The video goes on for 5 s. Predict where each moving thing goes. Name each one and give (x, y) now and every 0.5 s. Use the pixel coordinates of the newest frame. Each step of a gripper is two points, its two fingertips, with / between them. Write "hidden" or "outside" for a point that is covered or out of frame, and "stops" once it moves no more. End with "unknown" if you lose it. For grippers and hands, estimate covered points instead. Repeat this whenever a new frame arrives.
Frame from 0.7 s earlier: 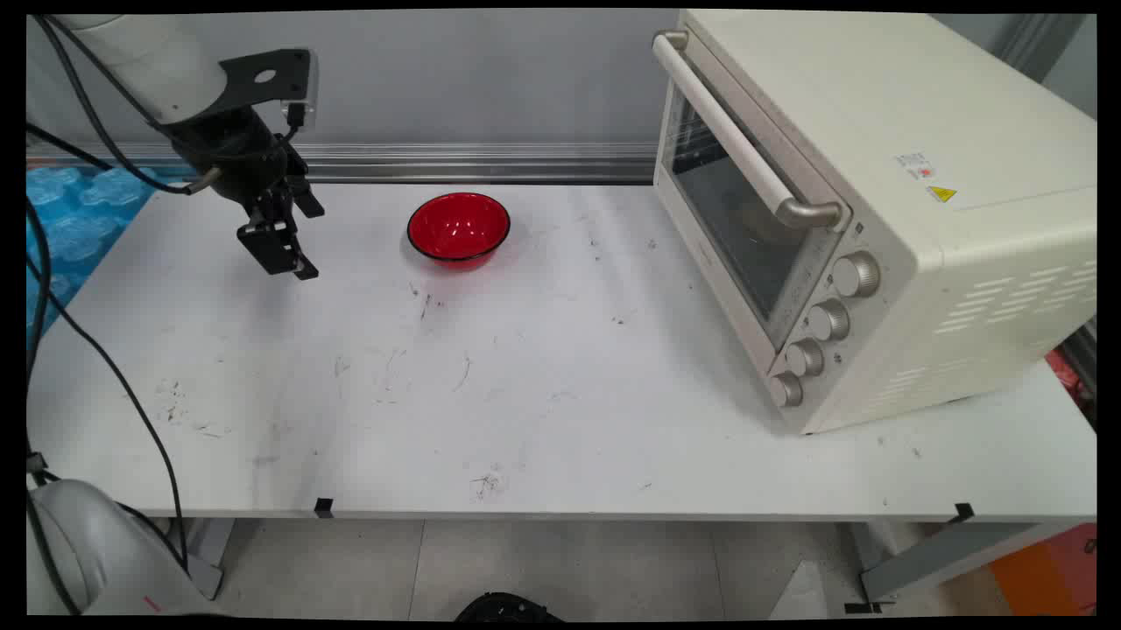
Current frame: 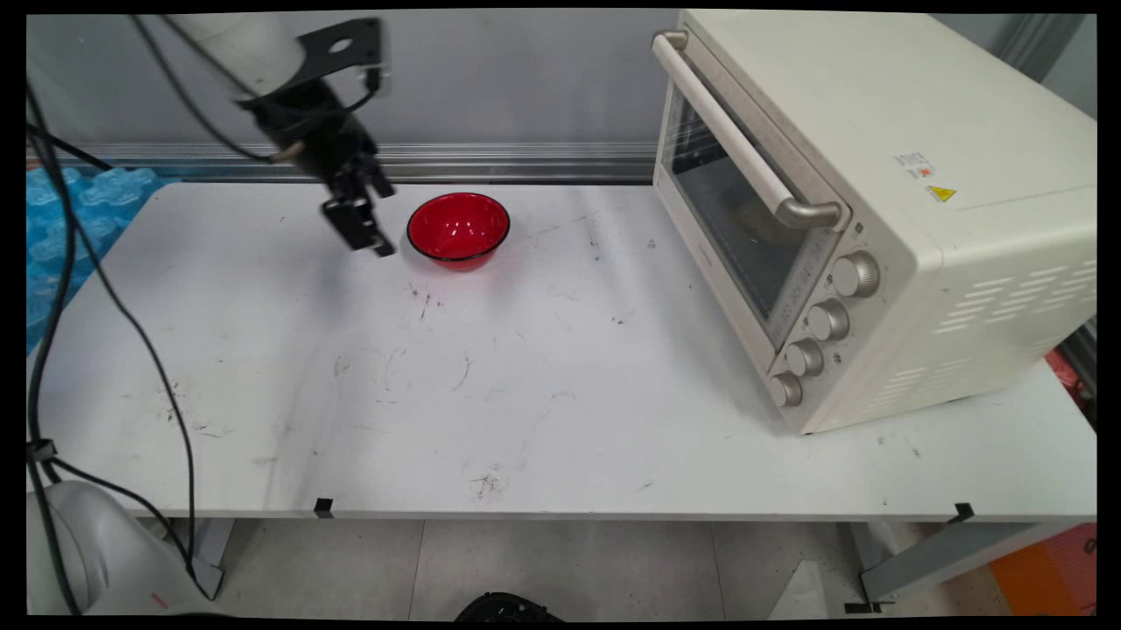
glass oven door with handle: (737, 196) (737, 196) (737, 196) (737, 196) (737, 196) (737, 196) (737, 196) (737, 196) (737, 196) (729, 200) (713, 208)
black robot gripper: (387, 250)/(389, 193) (473, 211)/(471, 154) (556, 171)/(548, 116) (618, 131)/(600, 84) (679, 91)/(652, 51) (727, 71)/(695, 36) (745, 88)/(716, 56) (751, 106)/(726, 79) (747, 123)/(730, 103) (728, 137)/(714, 120) (697, 154)/(684, 138)

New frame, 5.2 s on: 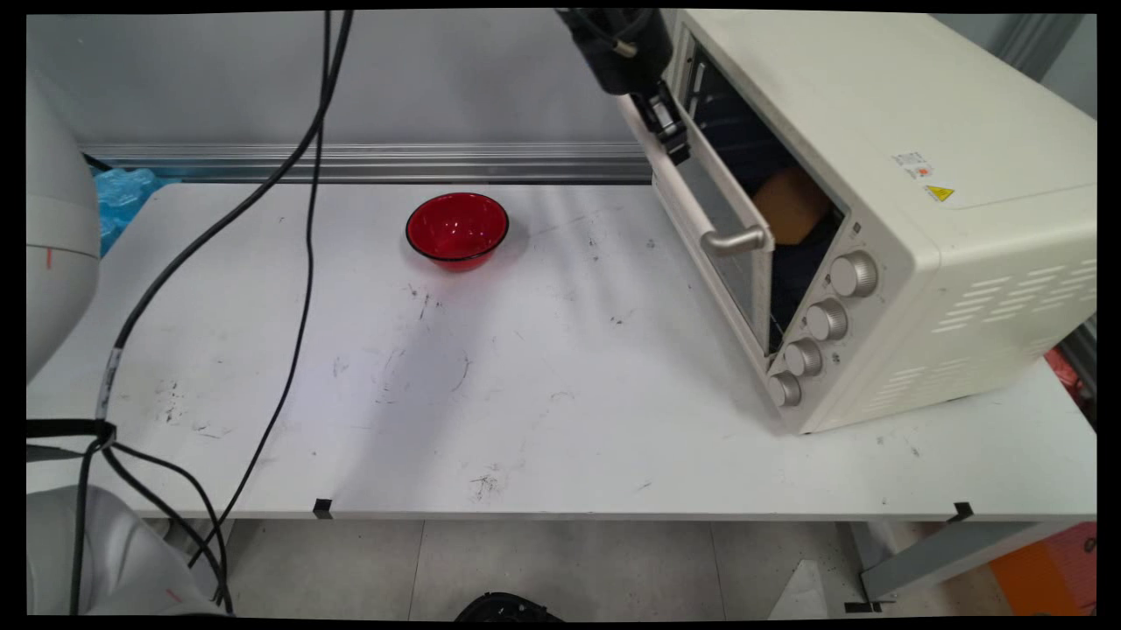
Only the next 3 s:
glass oven door with handle: (706, 212) (693, 218) (681, 223) (670, 231) (661, 241) (652, 250) (645, 259)
black robot gripper: (681, 161)/(669, 145) (655, 179)/(643, 163) (633, 190)/(621, 175) (613, 202)/(600, 190) (591, 216)/(572, 207) (568, 230)/(543, 224) (548, 241)/(518, 240)

